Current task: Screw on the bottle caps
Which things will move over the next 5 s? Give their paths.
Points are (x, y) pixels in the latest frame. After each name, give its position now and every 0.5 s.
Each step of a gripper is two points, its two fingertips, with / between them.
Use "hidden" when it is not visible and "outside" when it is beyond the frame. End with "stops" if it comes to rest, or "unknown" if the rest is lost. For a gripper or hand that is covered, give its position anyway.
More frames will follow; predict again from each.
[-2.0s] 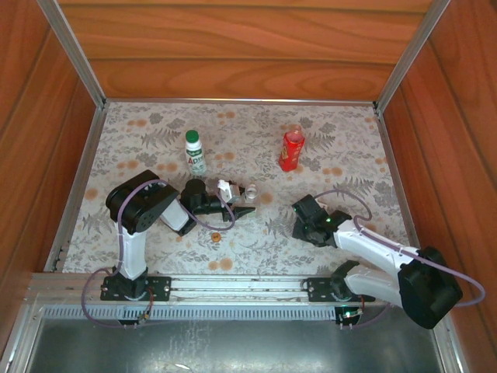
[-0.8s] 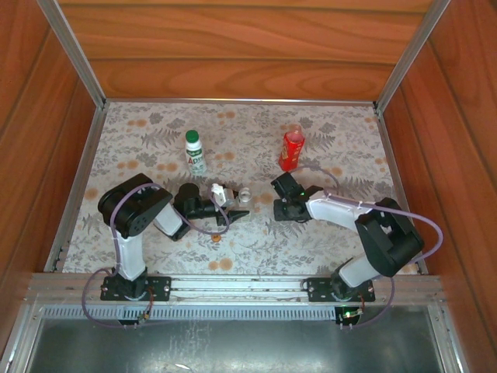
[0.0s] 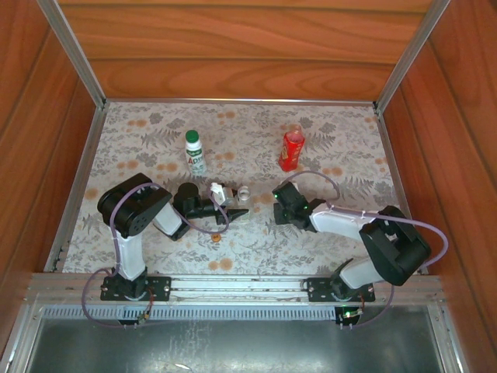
robot's right gripper: (277, 211)/(290, 209) (278, 213)/(290, 212) (279, 212)/(290, 211) (266, 193)/(277, 190) (250, 182)/(260, 178) (241, 191)/(251, 186) (238, 193)/(247, 187) (237, 194)/(246, 187) (238, 193)/(247, 186) (238, 192)/(247, 186) (235, 194)/(251, 183)

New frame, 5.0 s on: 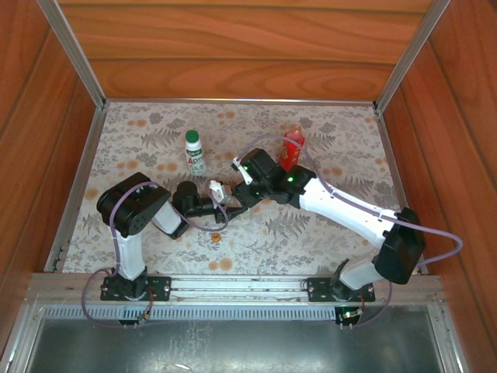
robot's right gripper: (235, 194)/(252, 183) (242, 184)/(250, 181) (243, 186)/(248, 185) (245, 192)/(249, 191) (244, 183)/(249, 182) (247, 195)/(250, 194) (242, 185)/(246, 184) (247, 193)/(251, 192) (244, 189)/(248, 188) (248, 203)/(258, 192) (246, 206)/(247, 186)

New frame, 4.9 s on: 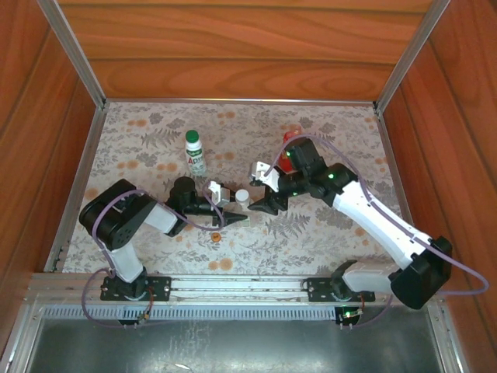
small clear bottle: (243, 211) (242, 214) (243, 214) (243, 211) (244, 204) (246, 200) (247, 200) (246, 199) (243, 196) (241, 196) (240, 200)
white bottle cap: (242, 195) (241, 197) (241, 197) (241, 193) (243, 187) (247, 183) (247, 183) (247, 181) (246, 179) (246, 181) (245, 185)
robot's left gripper: (247, 200)/(247, 217) (247, 203)/(246, 220) (246, 205)/(245, 221) (246, 205)/(245, 221) (245, 187)/(249, 202) (247, 183)/(251, 198) (250, 191)/(252, 206) (250, 187)/(252, 208) (250, 187)/(252, 206) (250, 193)/(250, 208) (250, 200)/(248, 216)
robot's right gripper: (249, 208)/(252, 186) (242, 206)/(241, 191) (239, 206)/(238, 192) (239, 205)/(238, 194) (241, 185)/(246, 177) (243, 181)/(256, 171) (240, 187)/(252, 173) (239, 184)/(245, 176) (237, 182)/(243, 173) (242, 196)/(250, 175) (243, 199)/(245, 183)

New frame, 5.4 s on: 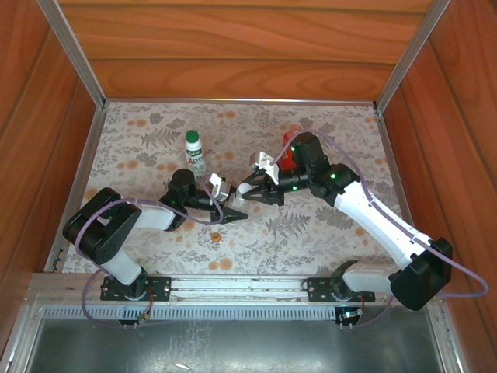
small clear bottle: (240, 203) (240, 190) (241, 185) (242, 186) (243, 185) (240, 164) (238, 162) stops
white bottle cap: (245, 189) (247, 177) (247, 171) (247, 172) (248, 168) (241, 148) (239, 146) stops
red-labelled bottle: (291, 149) (291, 149) (291, 149) (291, 149) (291, 149) (291, 149) (291, 149) (291, 149) (292, 152) (293, 157) (294, 161)
robot's left gripper: (250, 201)/(248, 216) (251, 184)/(253, 199) (249, 180)/(253, 195) (249, 180)/(252, 195) (238, 179)/(247, 205) (216, 187)/(231, 210) (213, 186)/(229, 209) (236, 174)/(251, 198) (246, 171)/(260, 196) (246, 171)/(260, 196) (249, 168)/(264, 192)
robot's right gripper: (243, 196)/(244, 185) (247, 182)/(253, 173) (249, 186)/(260, 171) (238, 181)/(245, 172) (243, 176)/(250, 169) (235, 152)/(244, 147) (228, 151)/(242, 141) (263, 142)/(290, 128) (286, 130)/(307, 125) (289, 129)/(299, 128) (290, 136)/(298, 135)

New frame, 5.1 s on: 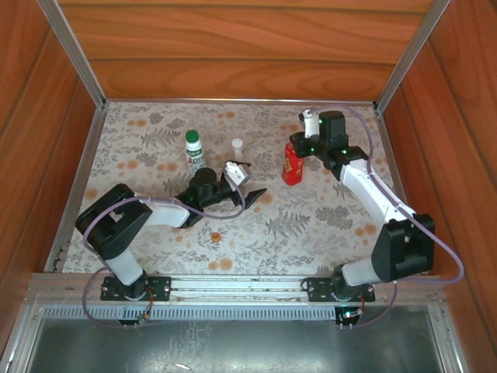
red-labelled bottle: (294, 162) (284, 163) (273, 165) (268, 169) (248, 174) (223, 178) (207, 181) (205, 182) (205, 183) (212, 185) (225, 186)
orange bottle cap: (216, 237) (216, 237) (216, 237) (216, 237) (216, 237) (216, 237) (216, 237) (215, 235) (215, 234) (236, 226) (253, 220)
robot's left gripper: (252, 166)/(266, 190) (271, 158)/(286, 181) (270, 151)/(284, 169) (272, 153)/(282, 166) (247, 159)/(257, 172) (216, 166)/(228, 178) (202, 166)/(215, 176) (199, 167)/(212, 177) (199, 167)/(213, 178) (206, 170)/(218, 181) (228, 169)/(238, 182)
robot's right gripper: (290, 138)/(298, 136) (276, 145)/(283, 142) (272, 147)/(279, 144) (270, 148)/(280, 145) (262, 171)/(280, 158) (239, 231)/(244, 211) (222, 241)/(223, 224) (216, 241)/(216, 229) (216, 240)/(216, 232) (232, 233)/(234, 226) (266, 216)/(271, 212)

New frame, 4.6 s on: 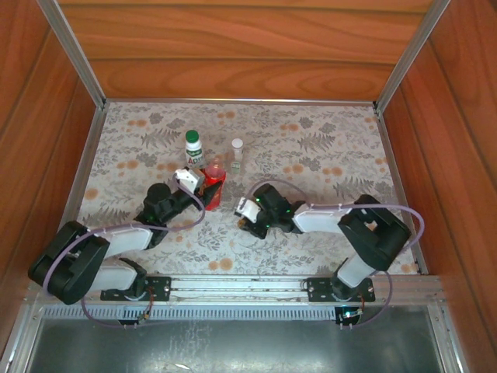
red-labelled bottle: (214, 185) (228, 186) (243, 188) (249, 188) (250, 188) (249, 189) (249, 189) (249, 191) (246, 198) stops
orange bottle cap: (241, 224) (256, 220) (270, 215) (276, 214) stops
robot's left gripper: (209, 170)/(221, 181) (235, 169)/(244, 182) (248, 174)/(255, 187) (250, 174)/(257, 189) (250, 173)/(258, 191) (251, 174)/(259, 191) (251, 174)/(258, 191) (252, 177)/(259, 192) (250, 183)/(255, 201) stops
robot's right gripper: (241, 228)/(244, 221) (270, 216)/(277, 212) (260, 202)/(277, 192) (248, 175)/(258, 170) (247, 172)/(254, 168) (245, 175)/(251, 170) (245, 175)/(252, 170) (243, 178)/(257, 168) (258, 191)/(283, 178) (270, 201)/(294, 195) (275, 210)/(289, 207)

